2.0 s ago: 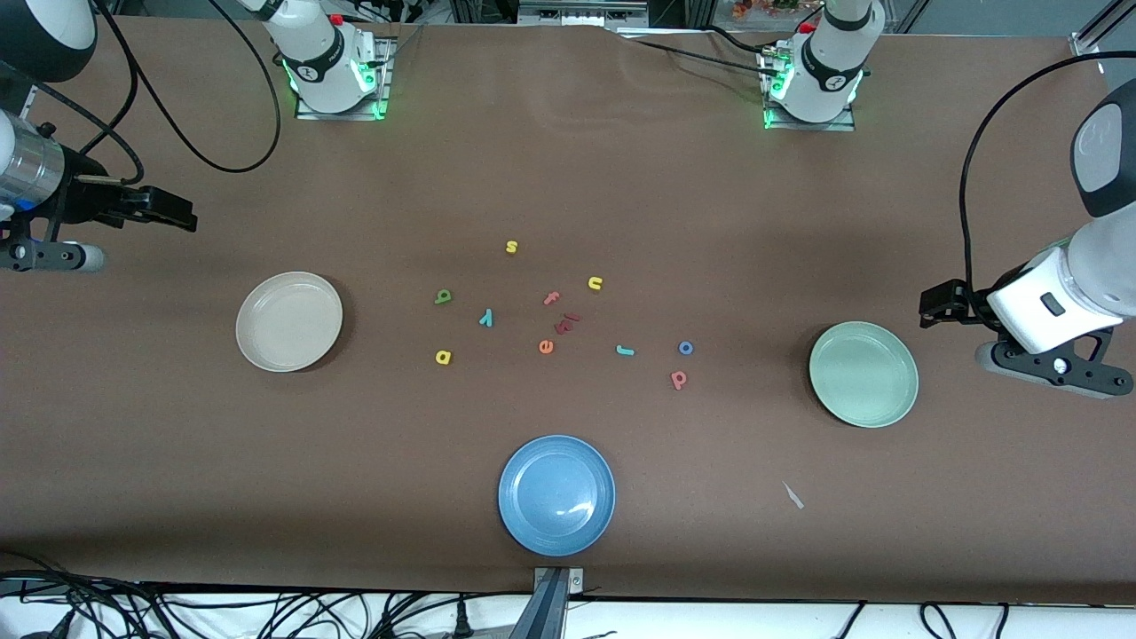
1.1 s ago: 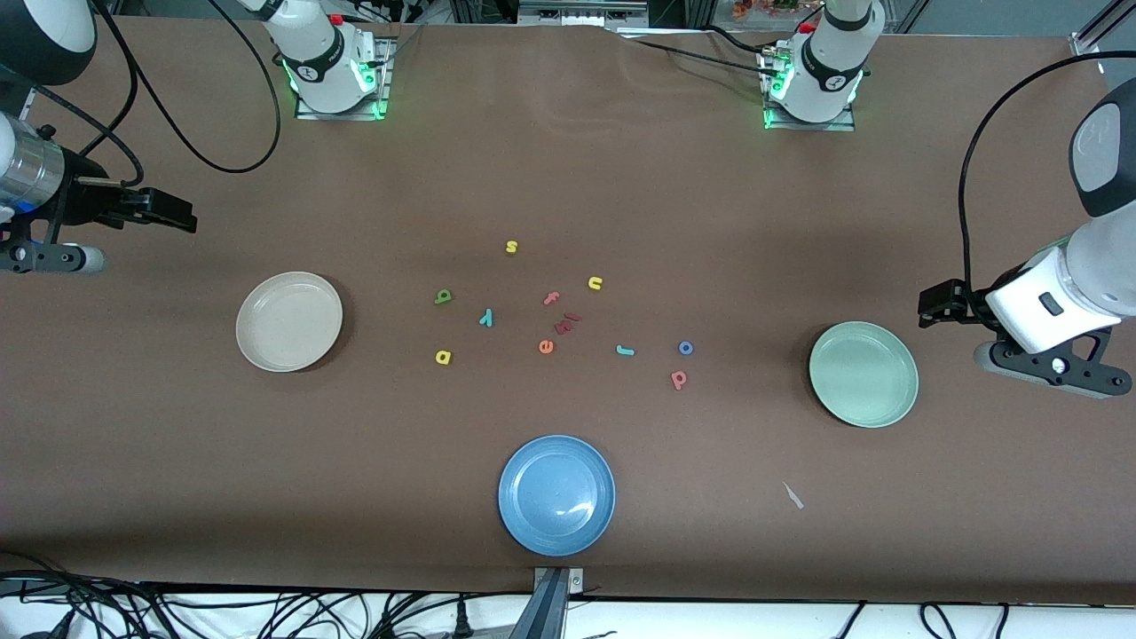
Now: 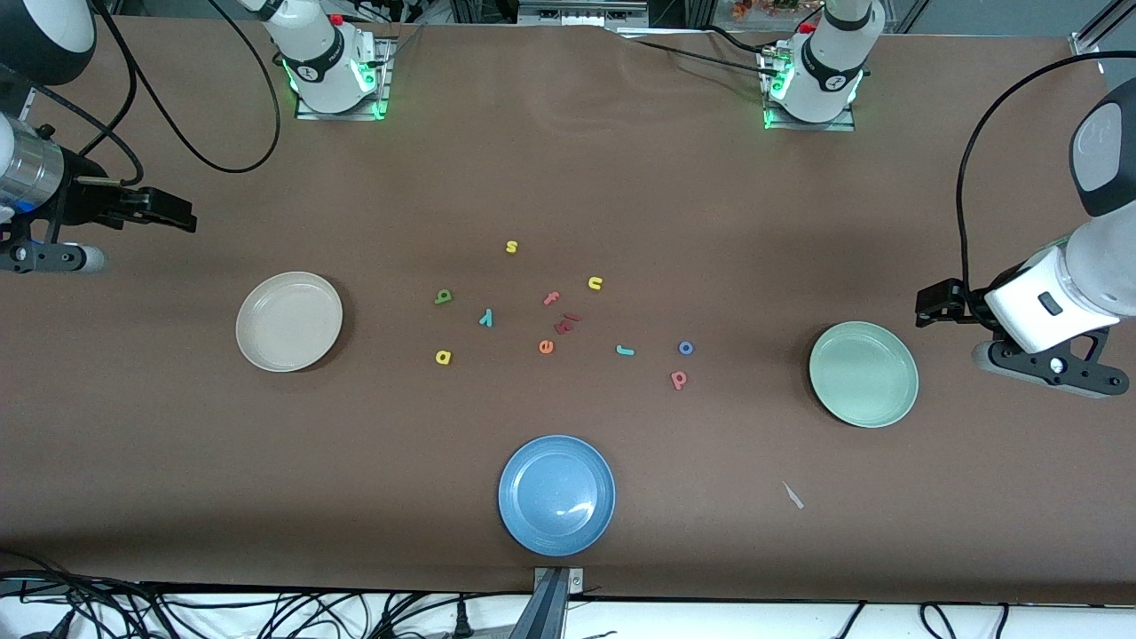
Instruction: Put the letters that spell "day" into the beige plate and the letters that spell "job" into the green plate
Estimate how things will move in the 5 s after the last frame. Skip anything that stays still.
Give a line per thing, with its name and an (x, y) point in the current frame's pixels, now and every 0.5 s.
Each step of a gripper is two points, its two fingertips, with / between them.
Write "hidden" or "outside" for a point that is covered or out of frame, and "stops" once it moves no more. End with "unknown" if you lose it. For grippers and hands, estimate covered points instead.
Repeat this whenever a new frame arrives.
robot's left gripper: (921, 320)/(992, 338) (919, 321)/(989, 338) (911, 325)/(979, 342) (908, 327)/(974, 344) (908, 327)/(974, 344) (907, 328)/(974, 343) (900, 328)/(967, 343) (900, 329)/(967, 342) (899, 331)/(966, 341) (891, 331)/(955, 341) (892, 332)/(957, 341)

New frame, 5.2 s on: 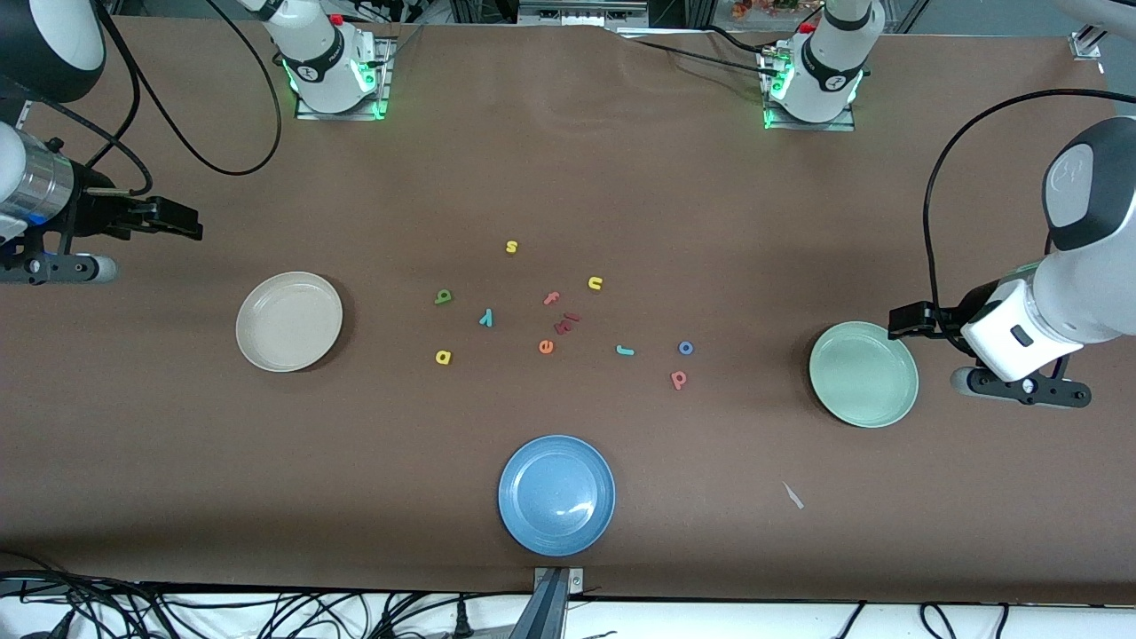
robot's left gripper: (892, 332)/(957, 341) (893, 332)/(958, 341) (885, 330)/(948, 340) (785, 321)/(843, 328) (703, 345)/(755, 345) (669, 338)/(701, 336) (667, 343)/(691, 341) (671, 346)/(695, 344) (673, 350)/(694, 348) stops
robot's right gripper: (133, 234)/(198, 234) (135, 237)/(200, 237) (152, 238)/(217, 236) (183, 239)/(246, 234) (246, 249)/(306, 247) (338, 266)/(390, 275) (408, 280)/(451, 298) (420, 287)/(456, 310) (425, 289)/(460, 313) stops

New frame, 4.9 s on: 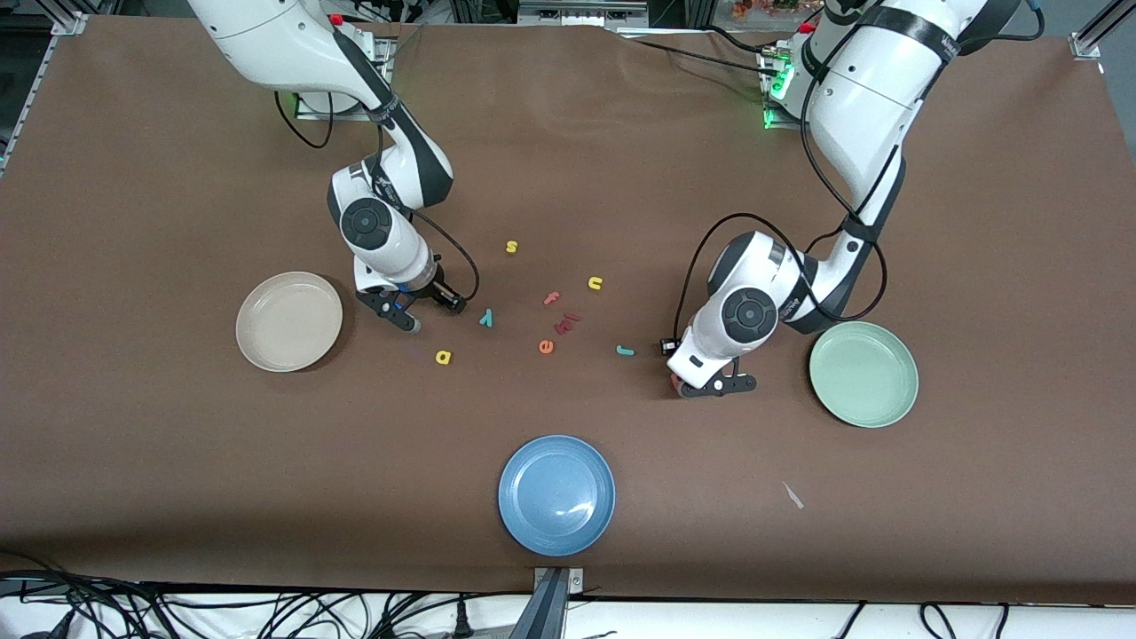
robot's left gripper: (680, 351)/(692, 349) (747, 351)/(760, 350) (832, 345)/(846, 346) (827, 353)/(849, 354) (785, 367)/(832, 359) (697, 366)/(738, 347) (664, 370)/(688, 358) (664, 380)/(685, 370) (670, 385)/(691, 374) (667, 383)/(689, 373) (666, 377)/(688, 369)
robot's right gripper: (431, 292)/(456, 308) (437, 296)/(452, 306) (439, 298)/(450, 305) (428, 300)/(440, 307) (357, 312)/(371, 316) (317, 313)/(332, 315) (289, 313)/(323, 315) (288, 312)/(335, 316) (320, 310)/(368, 316) (359, 306)/(406, 314) (397, 296)/(444, 306)

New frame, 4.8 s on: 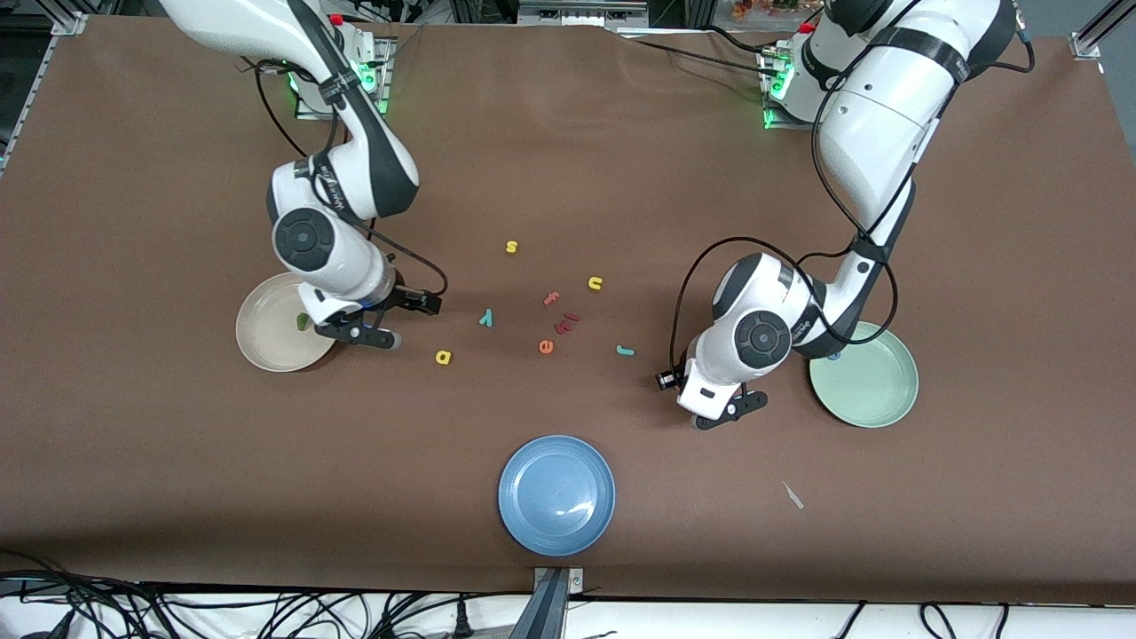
teal letter y: (486, 318) (486, 318) (486, 318) (486, 318) (486, 318) (486, 318) (486, 318) (486, 318) (486, 320) (480, 321) (448, 318)
robot's left gripper: (667, 380)/(689, 371) (668, 378)/(690, 370) (672, 378)/(688, 372) (676, 381)/(687, 377) (747, 386)/(760, 383) (847, 359)/(861, 358) (864, 348)/(878, 348) (838, 361)/(880, 359) (721, 372)/(765, 351) (656, 365)/(687, 329) (610, 368)/(629, 329)
robot's right gripper: (381, 301)/(427, 311) (413, 295)/(460, 304) (440, 302)/(486, 309) (457, 311)/(502, 317) (461, 313)/(503, 318) (466, 316)/(500, 320) (474, 317)/(497, 320) (480, 318)/(493, 320) (485, 318)/(493, 320) (486, 321)/(494, 323) (449, 314)/(457, 315)

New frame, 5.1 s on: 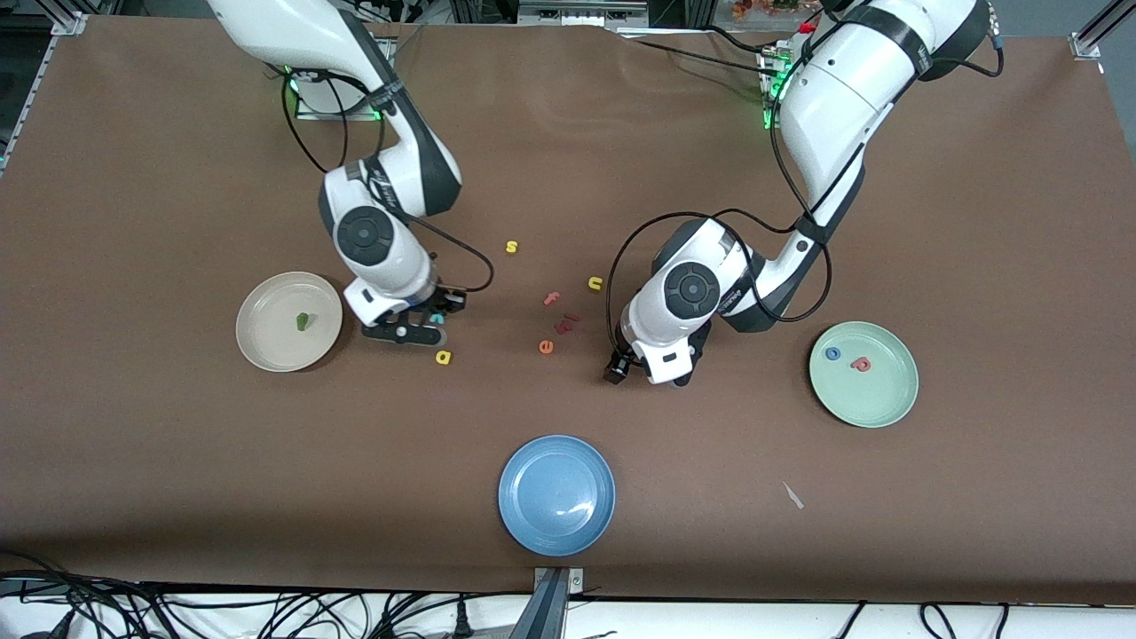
teal letter y: (437, 316) (368, 303) (311, 296) hidden hidden hidden hidden (323, 302) stops
robot's left gripper: (608, 369)/(626, 330) (611, 371)/(624, 336) (611, 359)/(622, 330) (612, 356)/(620, 336) (619, 354)/(621, 349) (635, 371)/(638, 366) (723, 373)/(728, 368) (824, 359)/(830, 356) (876, 349)/(882, 347) (881, 351)/(892, 348) (885, 385)/(927, 371)
robot's right gripper: (437, 311)/(445, 312) (365, 297)/(372, 297) (306, 289)/(314, 289) (289, 293)/(325, 288) (299, 305)/(348, 300) (353, 321)/(400, 324) (395, 336)/(439, 343) (420, 341)/(464, 349) (422, 349)/(461, 356) (425, 350)/(456, 356) (428, 352)/(450, 357)

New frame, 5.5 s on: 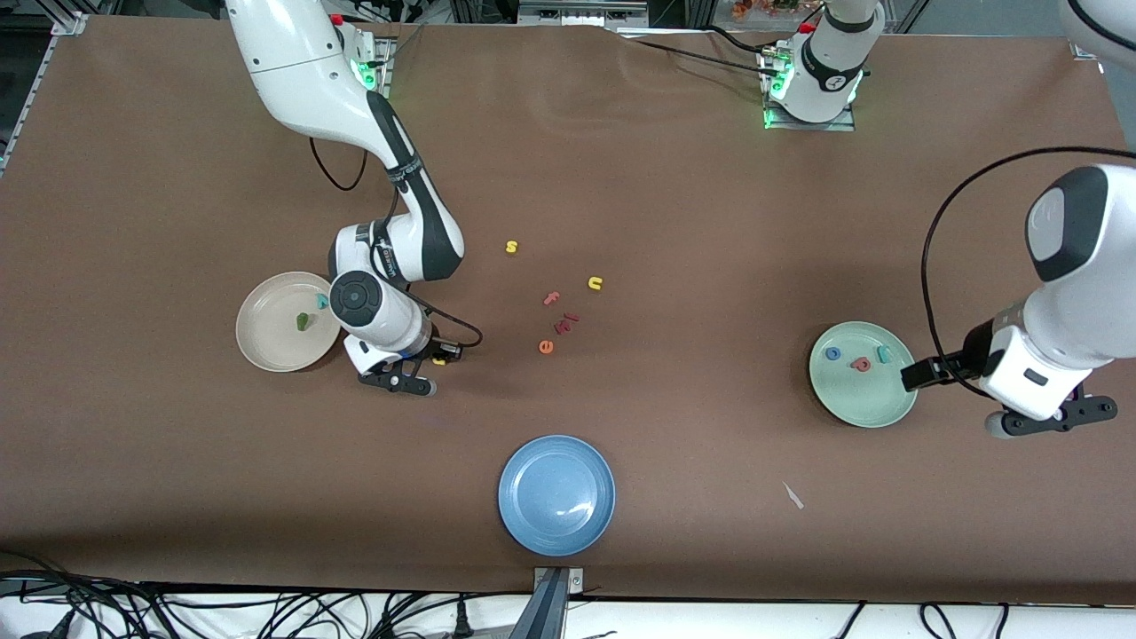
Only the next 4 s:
yellow letter a: (440, 357) (409, 352) (377, 347) (343, 343) (305, 340) (295, 339) (295, 339) hidden (295, 339)
robot's left gripper: (907, 383)/(967, 372) (906, 342)/(972, 336) (908, 331)/(976, 327) (882, 319)/(954, 322) (891, 306)/(963, 312) (900, 304)/(970, 311) stops
robot's right gripper: (434, 355)/(447, 357) (434, 357)/(447, 359) (386, 353)/(399, 355) (318, 329)/(333, 328) (269, 322)/(300, 318) (281, 320)/(331, 317) (309, 305)/(361, 306) (306, 285)/(362, 282) (218, 235)/(281, 234)

